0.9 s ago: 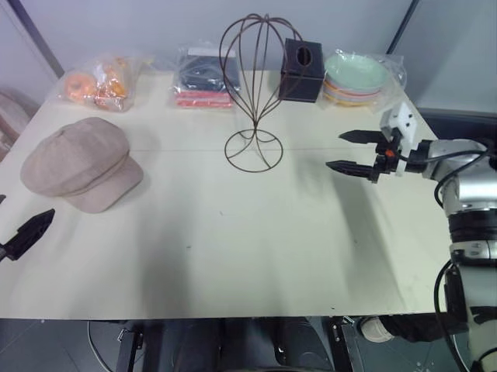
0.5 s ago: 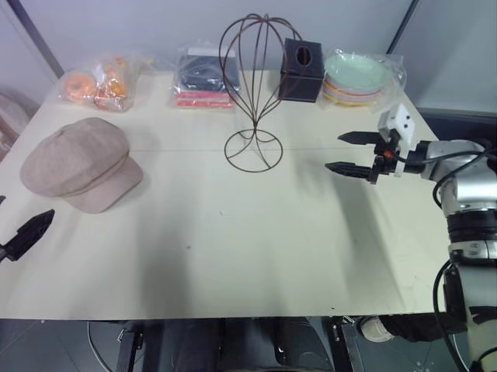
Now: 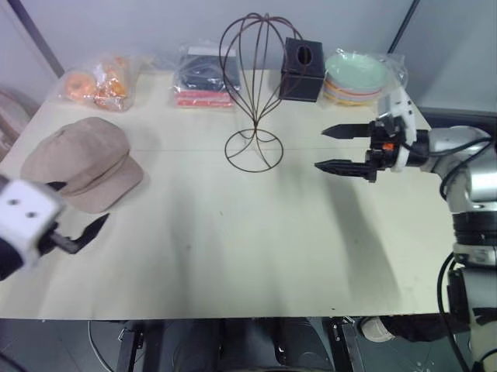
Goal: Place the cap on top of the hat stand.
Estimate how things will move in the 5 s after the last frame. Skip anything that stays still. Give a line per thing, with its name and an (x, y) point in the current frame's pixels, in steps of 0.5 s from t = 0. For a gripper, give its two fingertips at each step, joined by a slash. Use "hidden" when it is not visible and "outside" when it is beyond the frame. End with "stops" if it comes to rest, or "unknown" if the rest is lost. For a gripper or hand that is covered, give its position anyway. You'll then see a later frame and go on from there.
beige cap: (81, 163) (81, 163) (80, 160) (113, 140) (196, 98) (280, 57) (271, 68) (265, 70) (262, 71) stops
left gripper: (67, 183)/(109, 213) (90, 180)/(124, 208) (105, 176)/(122, 192) (125, 155)/(128, 160) (187, 115)/(187, 120) (248, 75)/(245, 80) (238, 82)/(246, 121) (173, 100)/(200, 136) (142, 110)/(167, 136) (132, 111)/(156, 133) (135, 110)/(159, 133)
right gripper: (321, 133)/(314, 164) (308, 123)/(306, 160) (304, 118)/(302, 158) (318, 115)/(313, 153) (353, 108)/(340, 143) (388, 102)/(367, 134) (381, 107)/(357, 139) (340, 133)/(316, 172) (292, 110)/(270, 150) (268, 98)/(262, 119) (267, 100)/(265, 124)

